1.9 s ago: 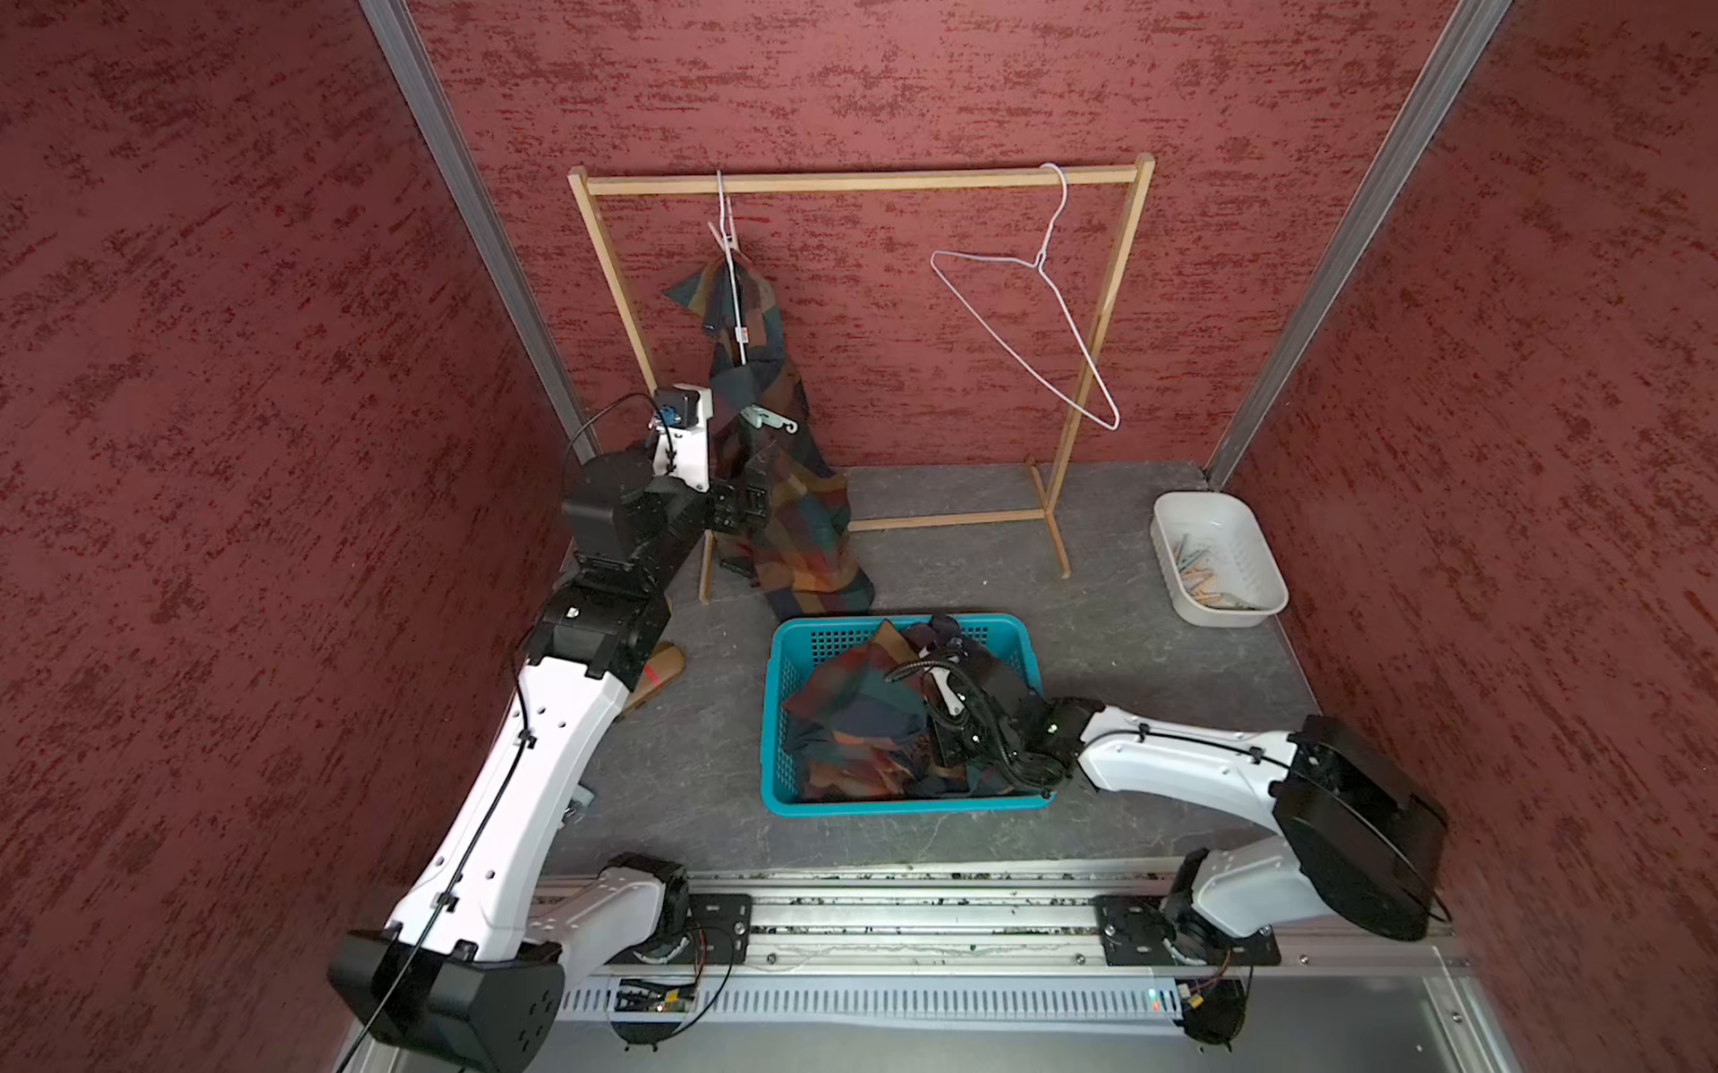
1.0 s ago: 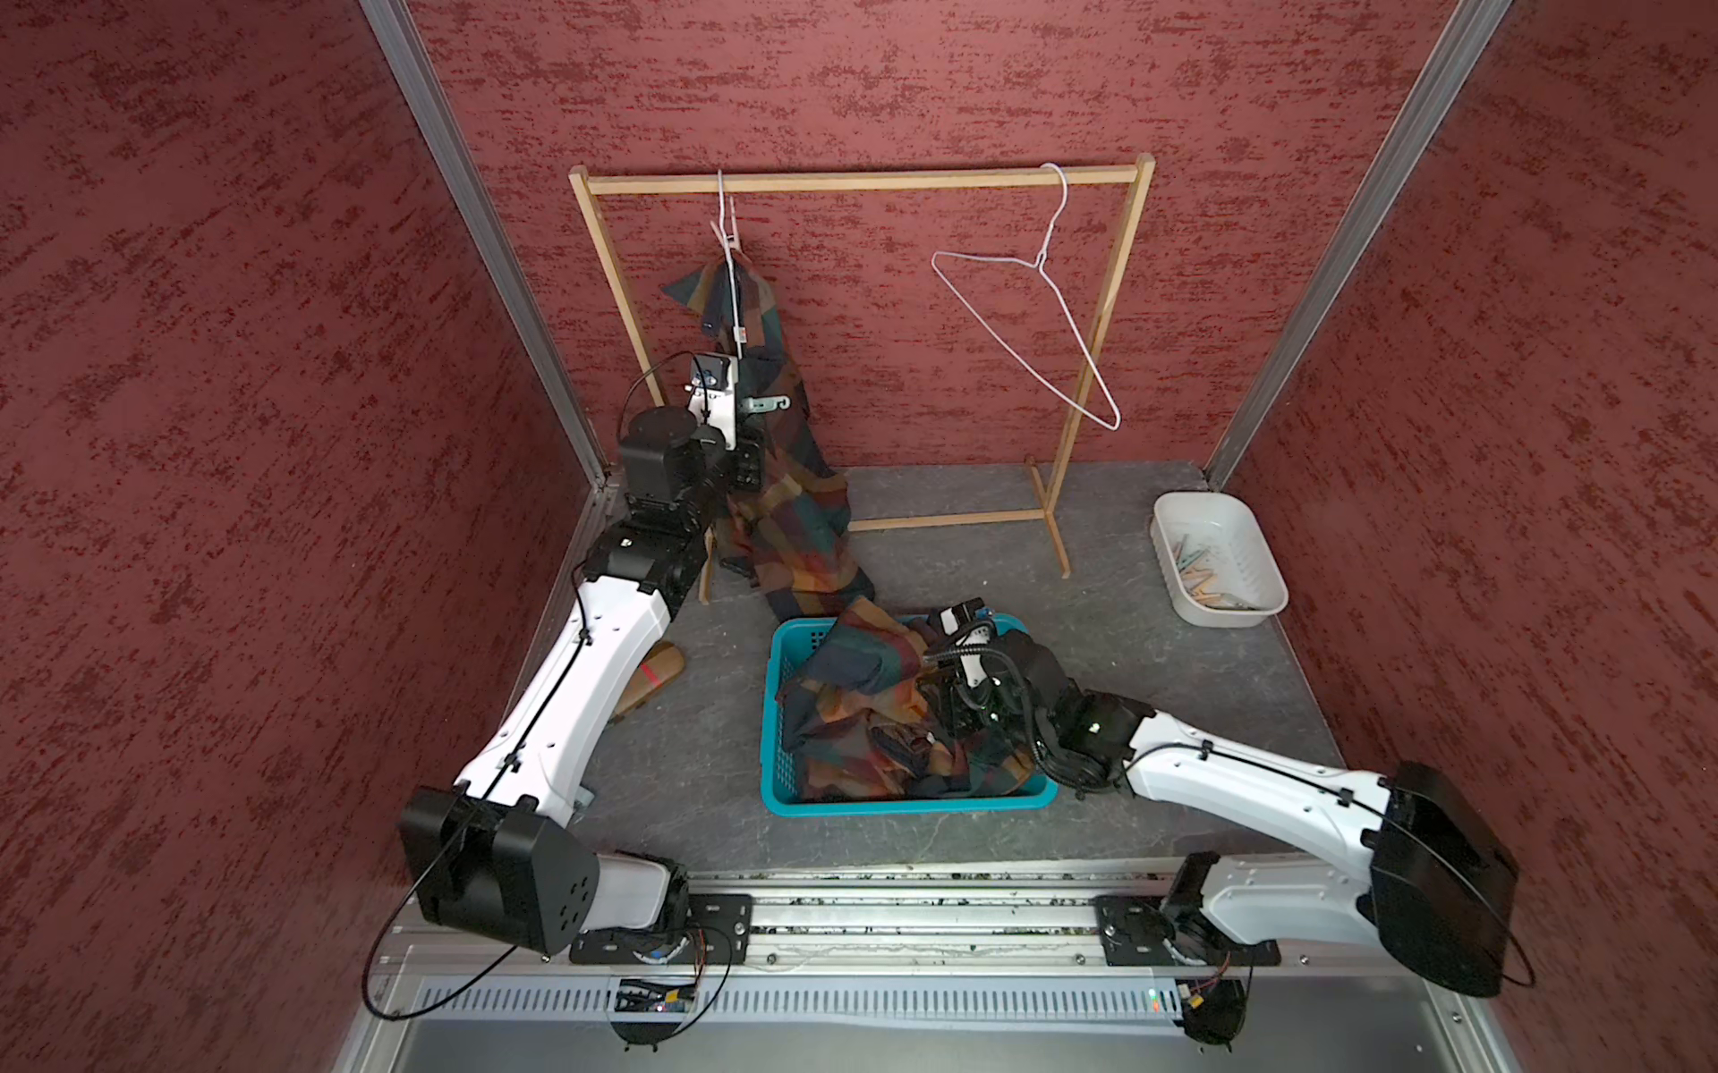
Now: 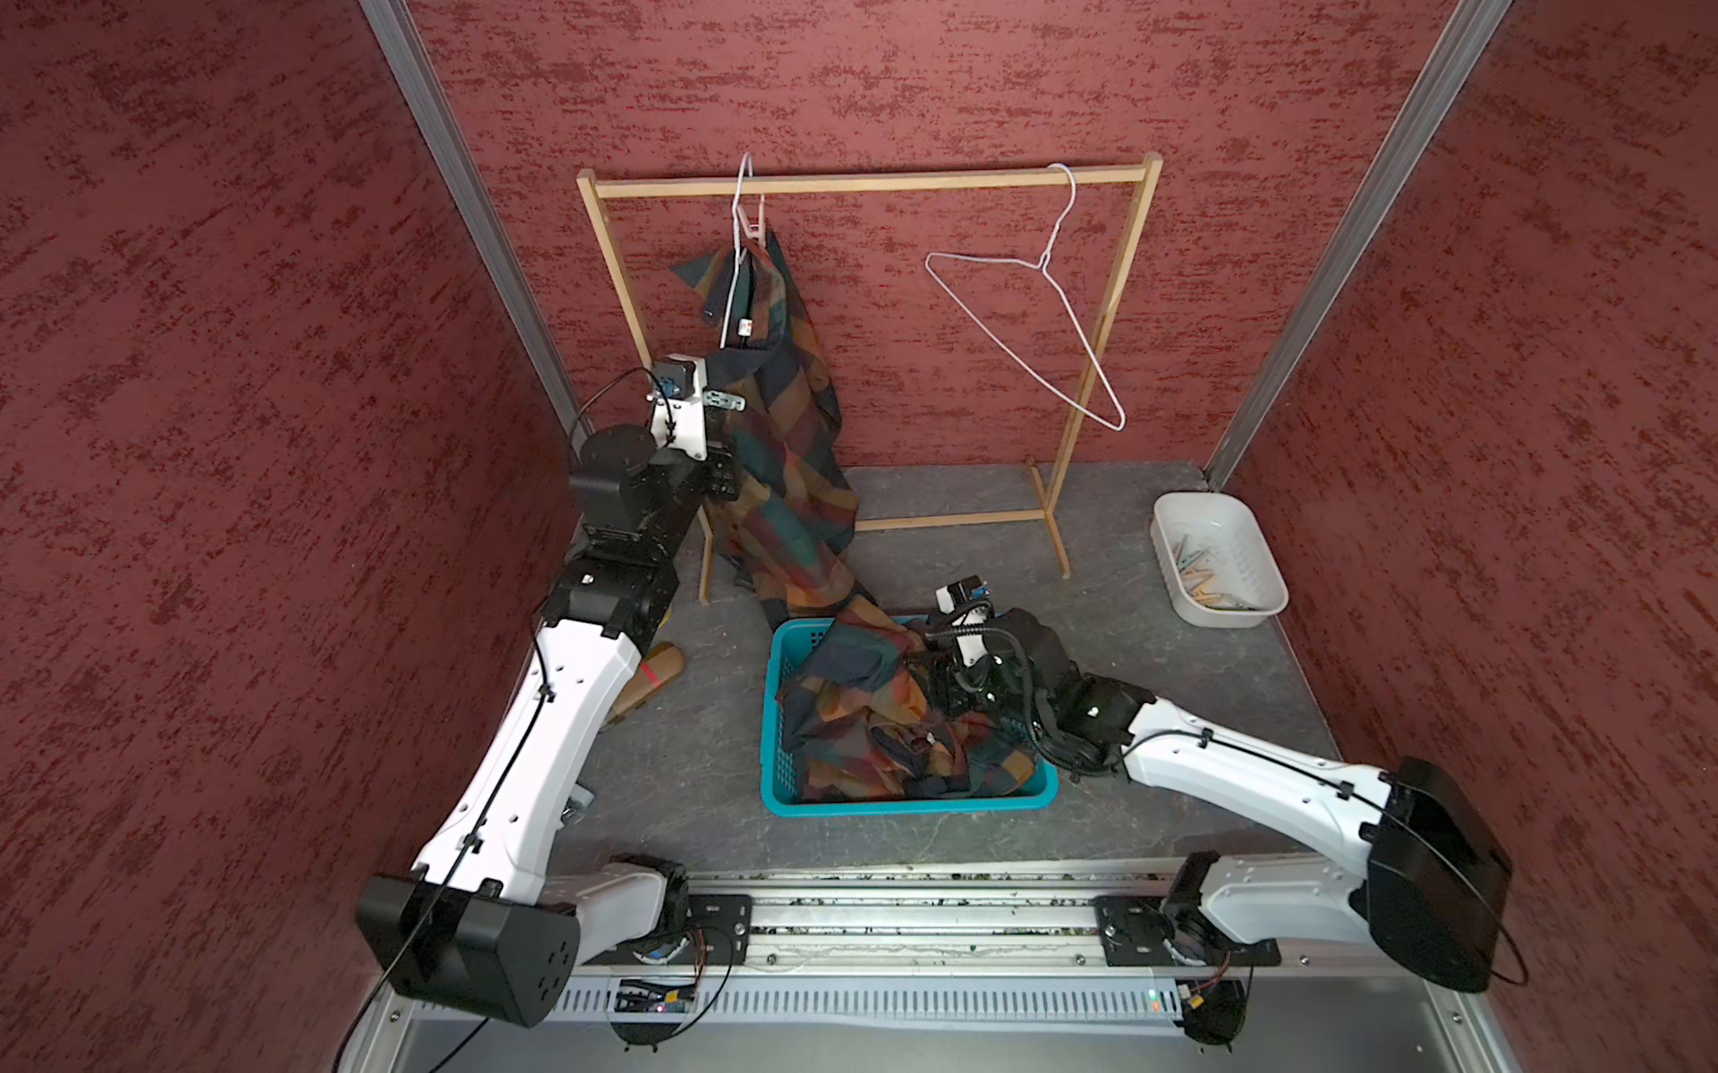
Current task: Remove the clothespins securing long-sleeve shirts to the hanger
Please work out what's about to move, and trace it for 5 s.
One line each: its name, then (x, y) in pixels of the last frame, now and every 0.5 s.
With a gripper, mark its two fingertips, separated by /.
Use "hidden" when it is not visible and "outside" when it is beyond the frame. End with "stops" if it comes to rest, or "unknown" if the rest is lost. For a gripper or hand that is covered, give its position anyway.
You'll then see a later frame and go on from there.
plaid long-sleeve shirt: (778, 445) (761, 435) (766, 440) (773, 445) (789, 476) (811, 495) (853, 479) (906, 488) (942, 509) (933, 590) (913, 632)
white clothes hanger: (735, 295) (723, 277) (727, 285) (733, 294) (776, 342) (825, 380) (871, 361) (949, 385) (984, 402) (966, 480) (950, 519)
pink clothespin: (754, 220) (757, 197) (762, 212) (767, 230) (824, 279) (904, 310) (1000, 281) (1125, 306) (1171, 320) (1119, 422) (1078, 476)
mint green clothespin: (719, 400) (684, 402) (682, 405) (682, 408) (704, 445) (711, 478) (699, 463) (718, 488) (762, 496) (792, 557) (797, 580)
robot's left gripper: (716, 405)/(719, 406) (686, 406)/(690, 407) (693, 414)/(696, 415) (690, 416)/(693, 417) (720, 458)/(722, 459) (720, 476)/(722, 479) (732, 457)/(734, 461) (760, 478)/(761, 483) (818, 476)/(819, 481) (827, 570)/(827, 574) (829, 627)/(829, 628)
robot's right gripper: (907, 661)/(941, 646) (929, 615)/(970, 602) (922, 536)/(962, 524) (918, 539)/(958, 528) (932, 535)/(972, 525) (964, 522)/(1004, 517) (981, 487)/(1025, 482) (966, 484)/(1002, 472) (960, 516)/(993, 495) (914, 627)/(936, 596) (933, 726)/(958, 702)

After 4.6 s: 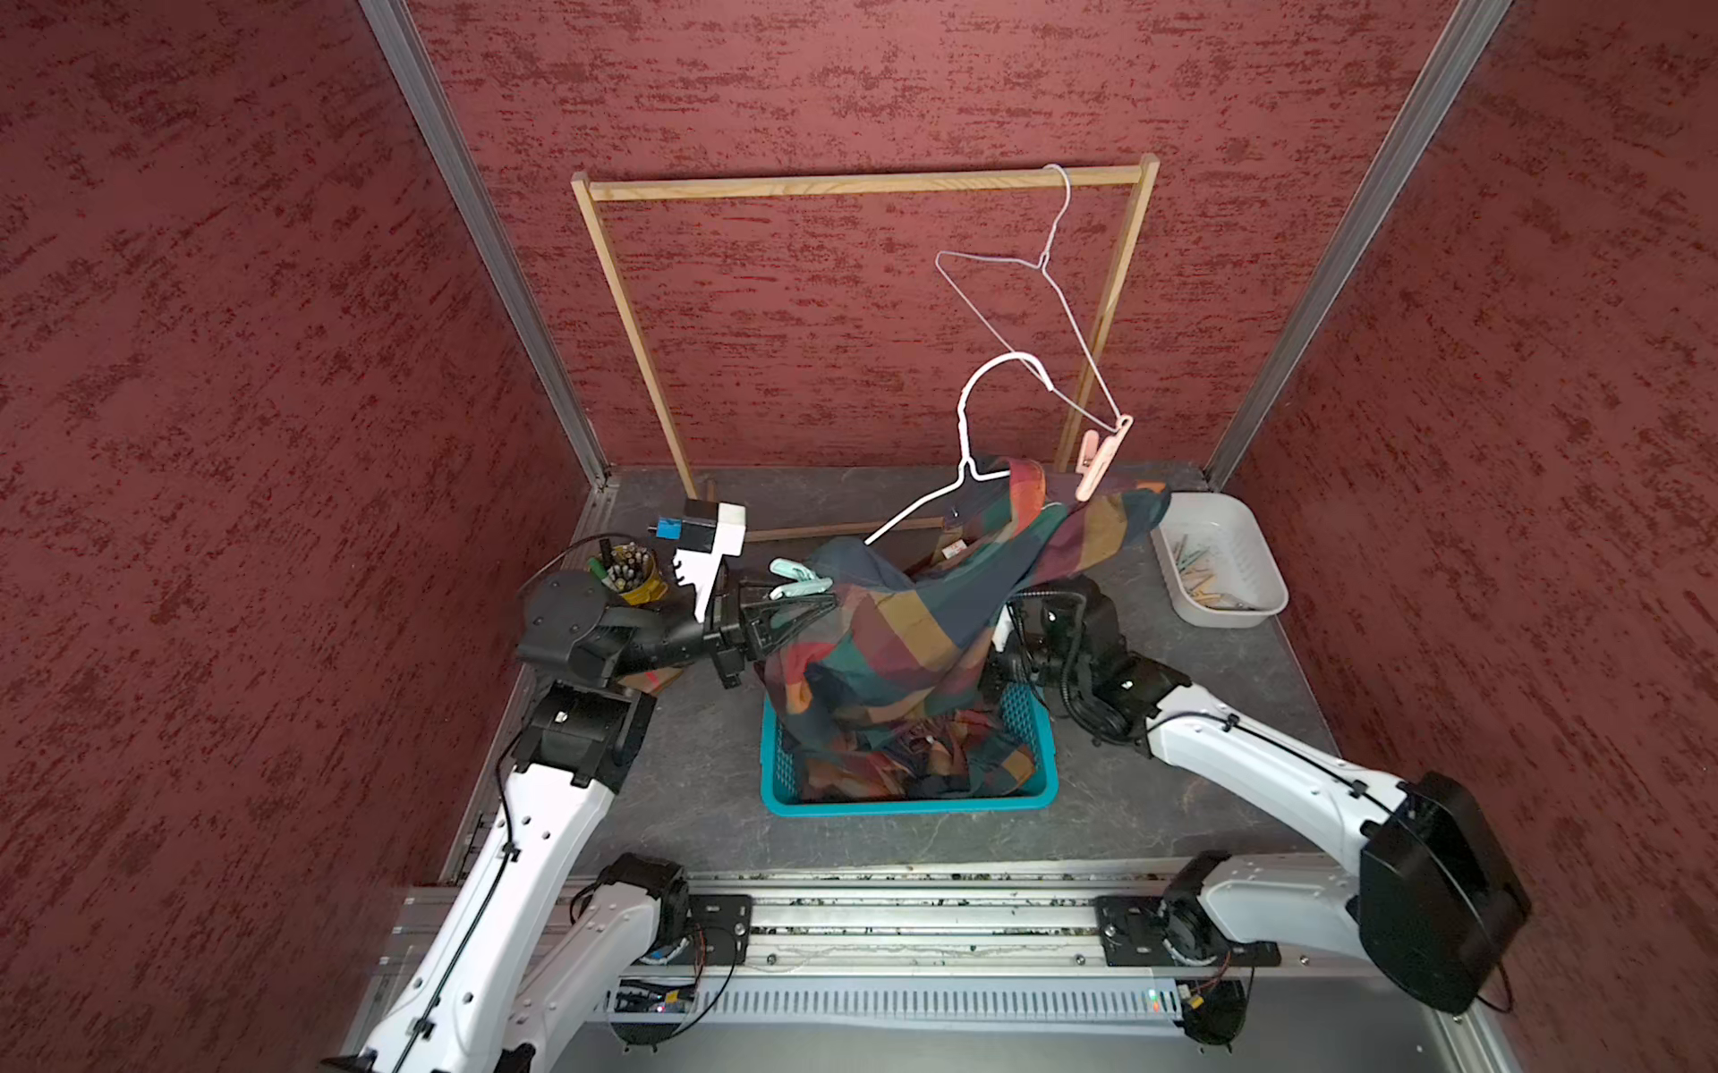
plaid long-sleeve shirt: (926, 617) (909, 638) (891, 658) (880, 672) stops
white clothes hanger: (958, 507) (947, 523) (936, 540) (929, 553) (930, 558) (931, 561) (927, 555) (920, 552) (913, 557) (905, 561) (896, 563)
pink clothespin: (1098, 459) (1071, 482) (1044, 506) (1025, 524) hidden hidden hidden hidden hidden hidden hidden
mint green clothespin: (797, 579) (797, 580) (797, 581) (797, 585) (797, 591) (797, 590) (792, 579) (783, 575) (776, 585) (768, 594) (760, 603)
robot's left gripper: (833, 594)/(834, 596) (825, 621)/(825, 622) (821, 595)/(821, 597) (817, 608)/(818, 610) (818, 612)/(818, 614) (818, 612)/(818, 614) (807, 571)/(818, 624) (787, 512)/(814, 593) (849, 523)/(870, 582) (882, 575)/(883, 576) (857, 572)/(858, 573)
robot's right gripper: (914, 662)/(934, 632) (946, 724)/(975, 703) (990, 650)/(1026, 622) (958, 578)/(996, 537) (951, 558)/(988, 514) (944, 555)/(957, 534) (950, 554)/(951, 550) (939, 559)/(941, 556) (933, 564)/(934, 561) (926, 567)/(927, 564) (915, 570)/(934, 530)

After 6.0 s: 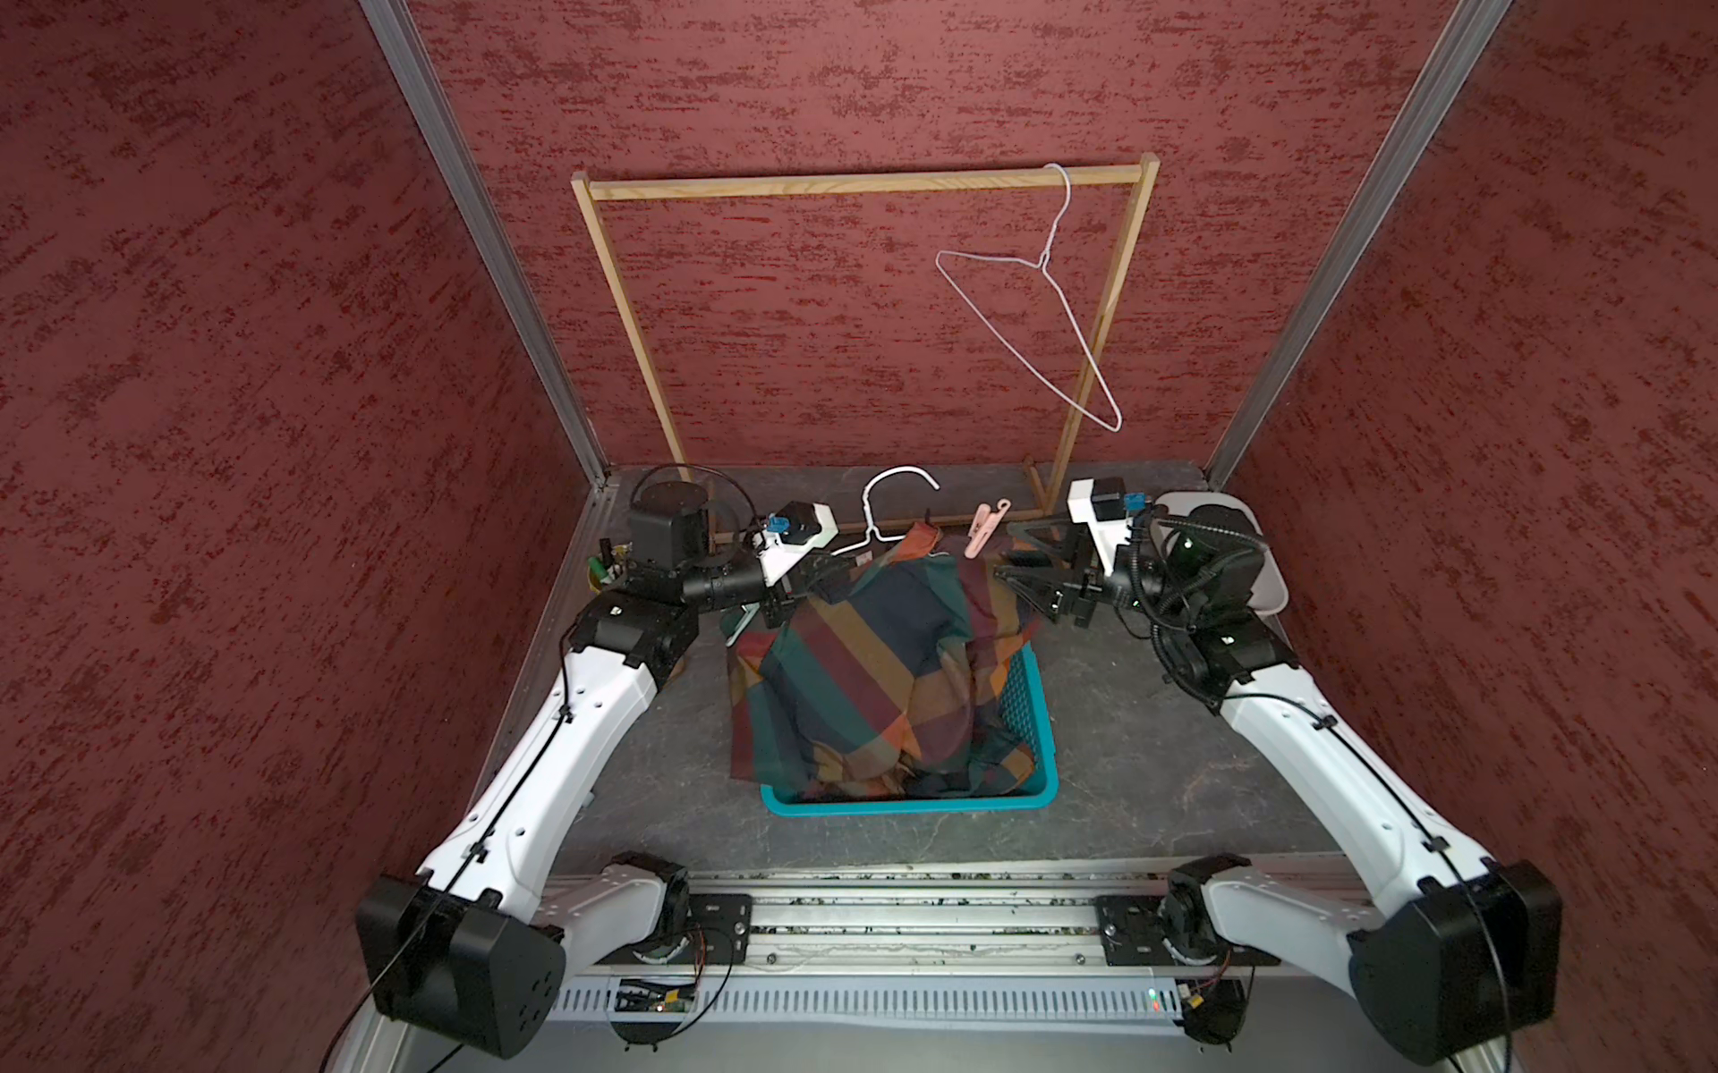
pink clothespin: (985, 526) (987, 528) (990, 530) (992, 531) (992, 533) (997, 519) (1062, 527) (1162, 555) (1200, 569) (1200, 574) hidden
robot's right gripper: (996, 569)/(1009, 528) (990, 546)/(1000, 510) (984, 535)/(991, 502) (983, 534)/(986, 503) (984, 520)/(984, 516) (987, 512)/(988, 506) (1067, 460)/(1072, 456) (1173, 533)/(1180, 536) (1222, 536)/(1228, 541) (1212, 539)/(1235, 556) (1165, 510)/(1191, 518)

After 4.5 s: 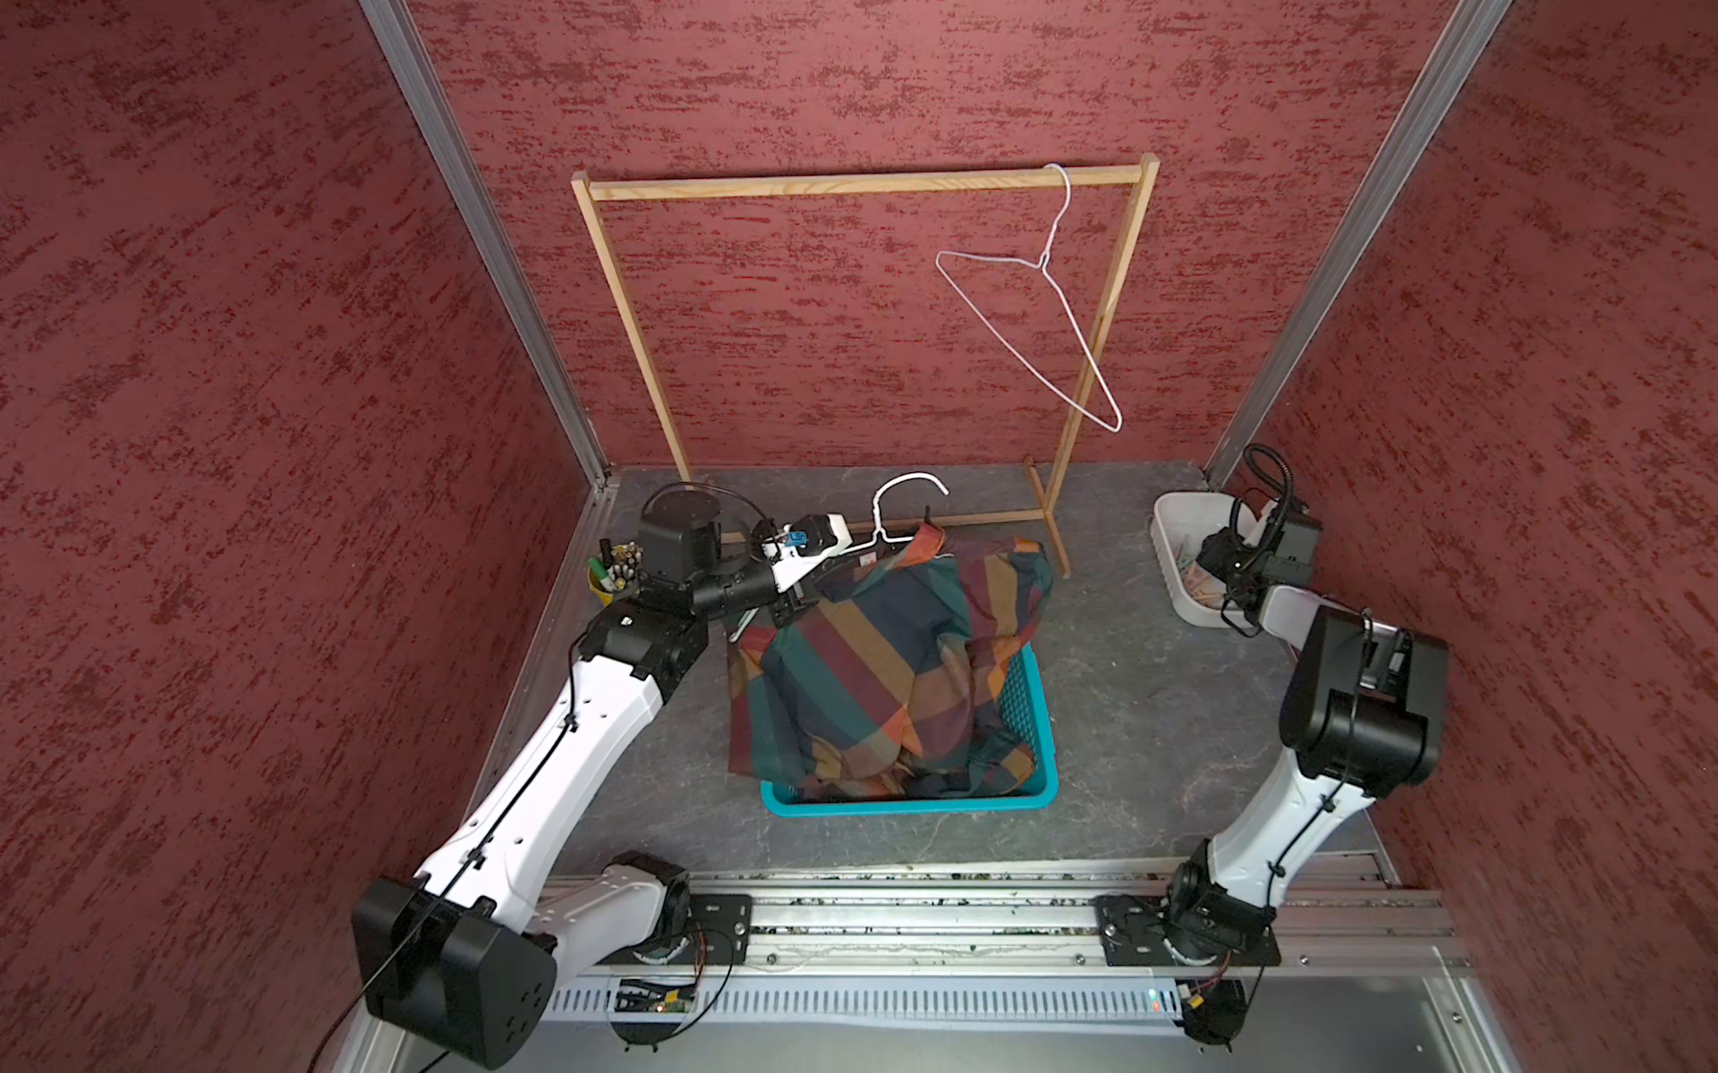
white clothes hanger: (878, 563) (878, 563) (880, 563) (882, 563) (882, 563) (888, 561) (942, 542) stops
mint green clothespin: (744, 620) (744, 620) (745, 618) (746, 617) (746, 613) (746, 603) (800, 539) (803, 545) (795, 558) stops
robot's left gripper: (853, 553)/(853, 554) (853, 554)/(853, 555) (855, 553)/(855, 554) (856, 557)/(857, 558) (851, 556)/(852, 558) (840, 514)/(861, 566) (777, 493)/(816, 553) (757, 507)/(790, 565) (771, 512)/(797, 568) (791, 525)/(810, 572) (792, 527)/(811, 573)
robot's right gripper: (1212, 539)/(1235, 556) (1165, 510)/(1191, 518) (1028, 586)/(1050, 553) (960, 544)/(979, 504) (921, 565)/(933, 527) (932, 570)/(933, 567) (988, 551)/(989, 549) (1003, 555)/(1004, 552) (993, 561)/(993, 559) stops

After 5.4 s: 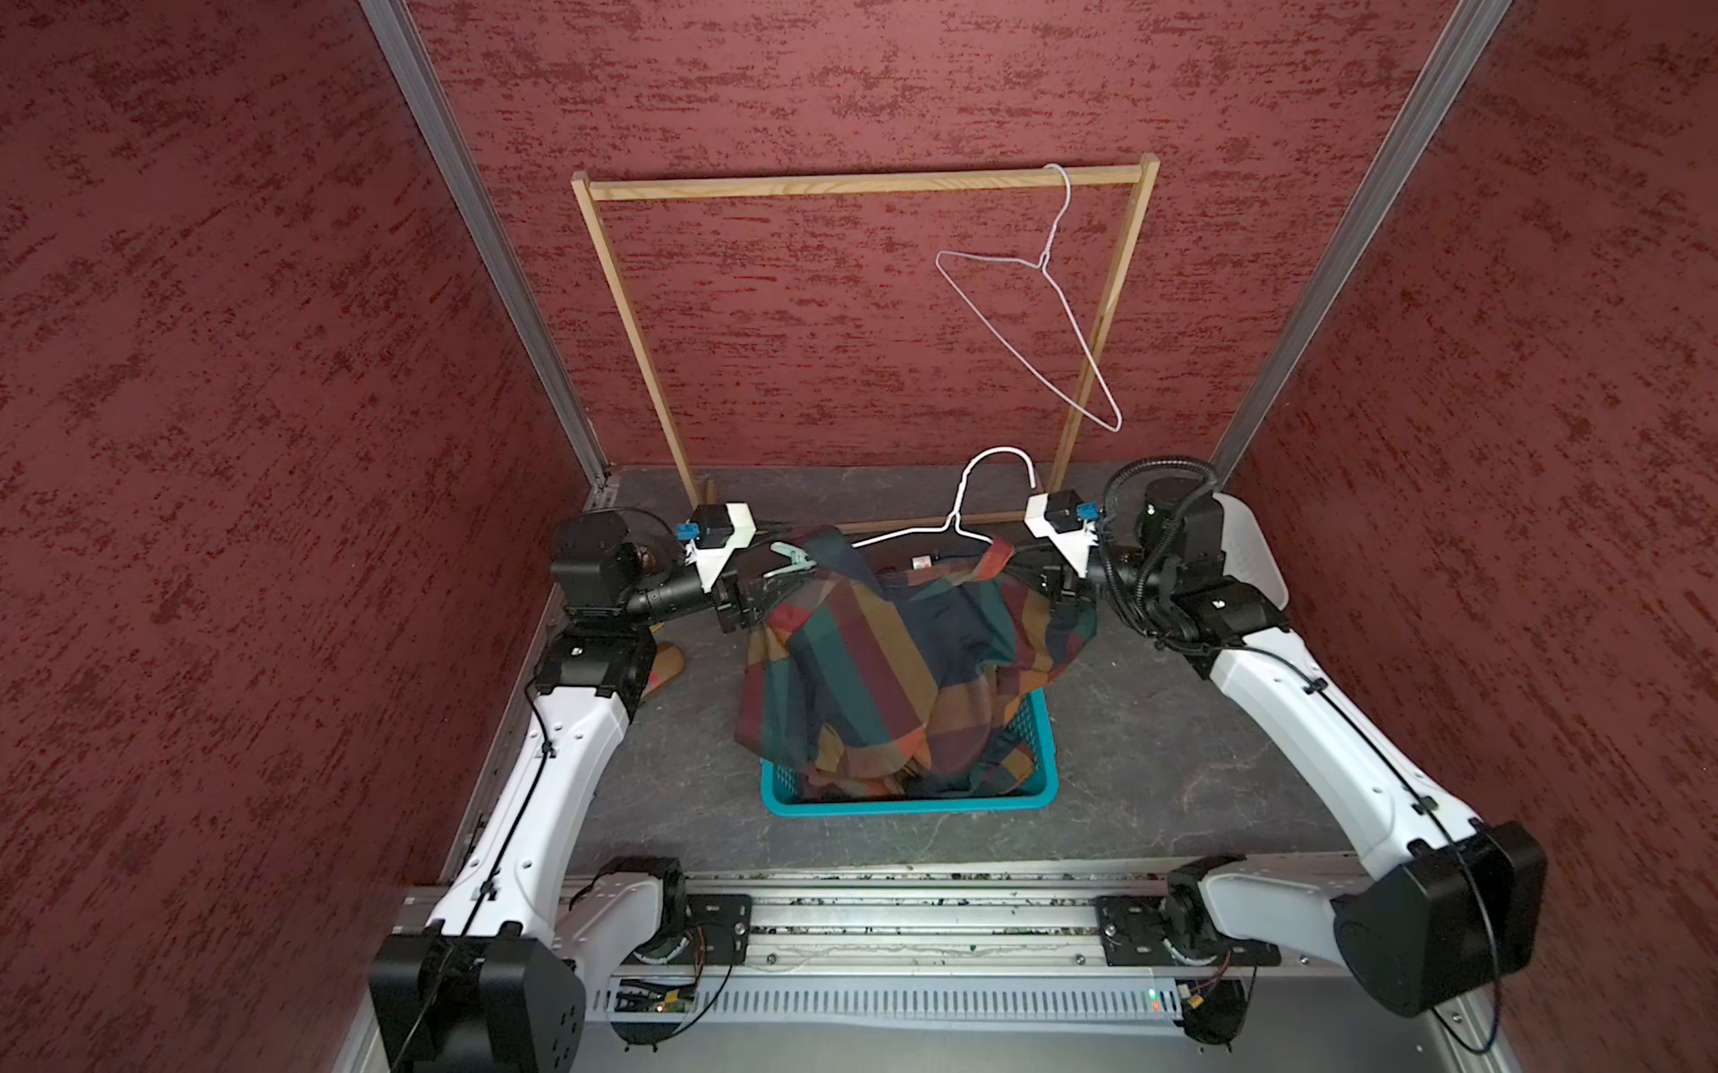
plaid long-sleeve shirt: (902, 652) (900, 652) (895, 662) (889, 702) stops
white clothes hanger: (945, 547) (942, 547) (929, 562) (909, 621) stops
mint green clothespin: (789, 558) (786, 555) (791, 556) (829, 556) (864, 534) (875, 520) stops
robot's left gripper: (795, 529)/(812, 573) (801, 546)/(804, 555) (797, 542)/(802, 553) (845, 549)/(849, 561) (873, 521)/(879, 531) (882, 500)/(889, 509) (883, 498)/(890, 507) (870, 489)/(878, 497) (869, 488)/(877, 497) (874, 496)/(881, 505) (878, 502)/(885, 511)
robot's right gripper: (987, 560)/(988, 557) (986, 560)/(986, 558) (968, 574)/(969, 571) (953, 661)/(955, 659) (996, 610)/(1023, 592) (935, 566)/(964, 540) (887, 542)/(914, 514) (861, 524)/(884, 498) stops

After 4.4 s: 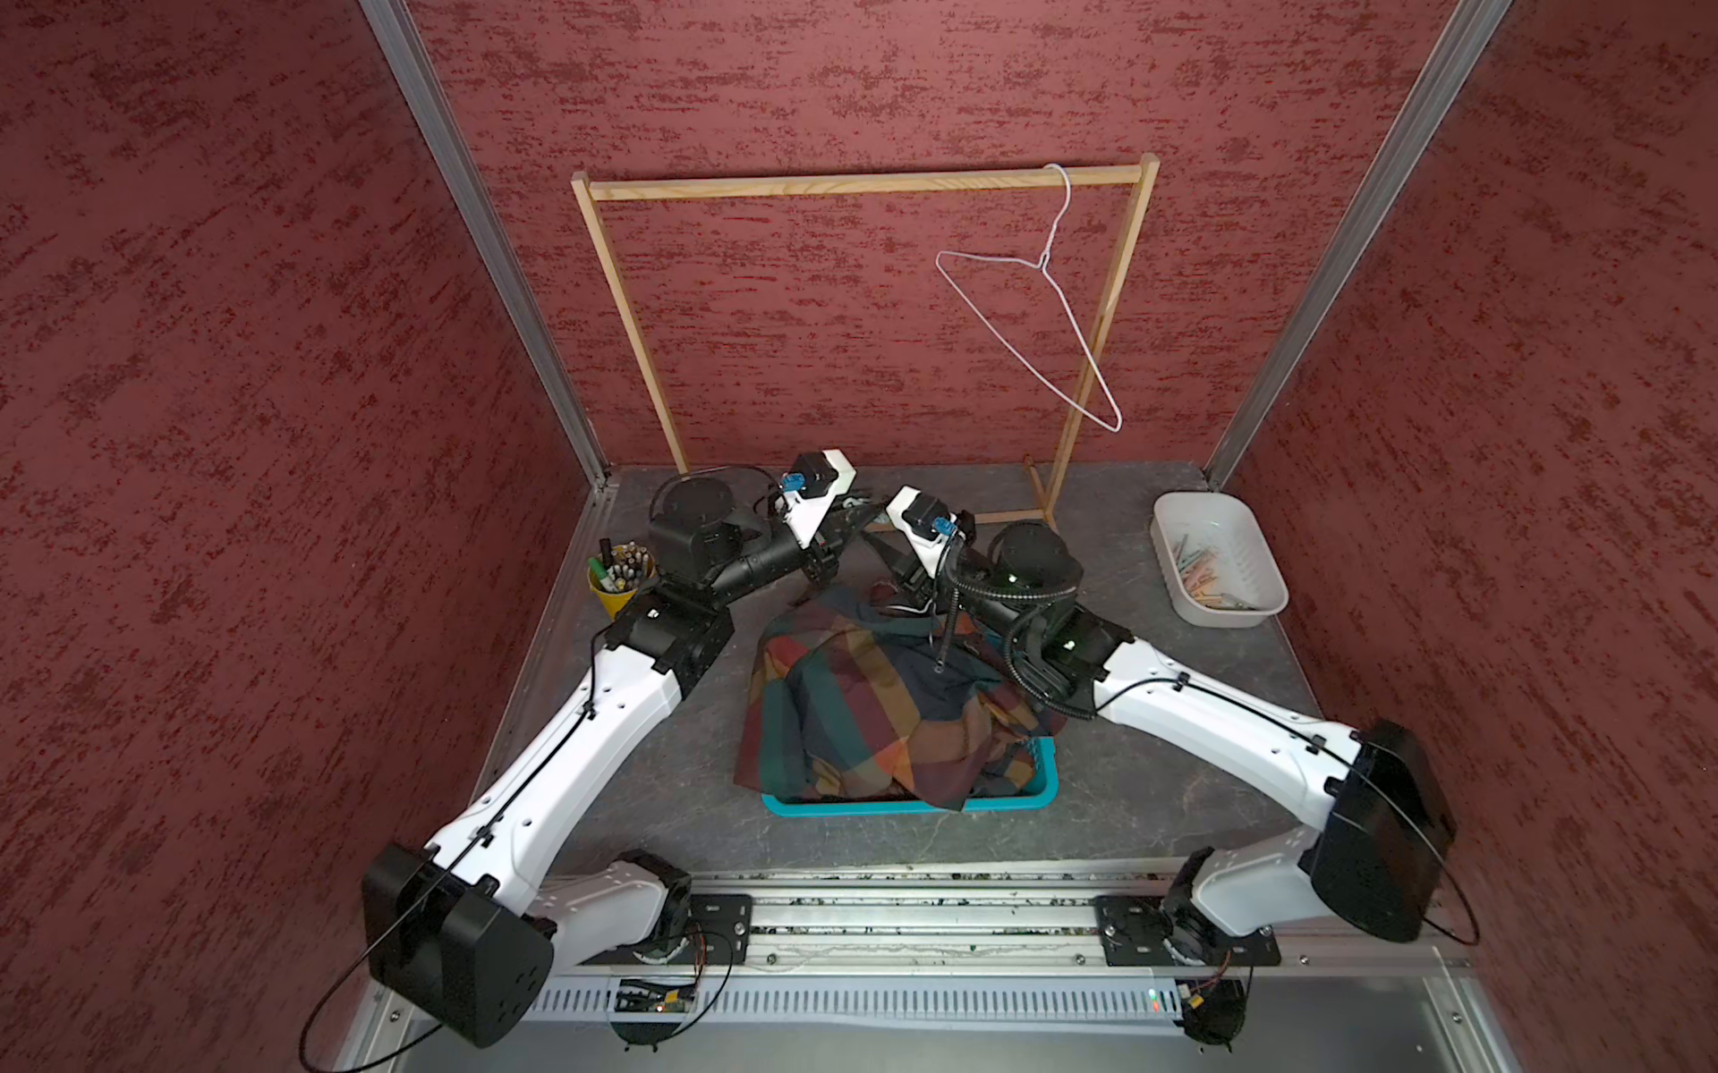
mint green clothespin: (867, 507) (867, 510) (868, 512) (870, 510) (964, 508) (1149, 536) (1204, 549) (1196, 556) hidden hidden hidden
robot's left gripper: (874, 494)/(880, 503) (877, 500)/(884, 509) (880, 503)/(886, 512) (853, 472)/(896, 528) (772, 450)/(832, 511) (788, 467)/(839, 517) (823, 506)/(857, 557) (865, 532)/(888, 583) (887, 555)/(904, 603) (917, 617)/(923, 634) (924, 677)/(927, 685)
robot's right gripper: (860, 530)/(884, 502) (856, 532)/(878, 507) (862, 524)/(874, 510) (866, 524)/(875, 516) (957, 522)/(966, 516) (1139, 561)/(1148, 563) (1196, 545)/(1202, 550) (1194, 554)/(1209, 572) (1211, 512)/(1231, 527) (1159, 556)/(1183, 565) (1025, 601)/(1045, 603)

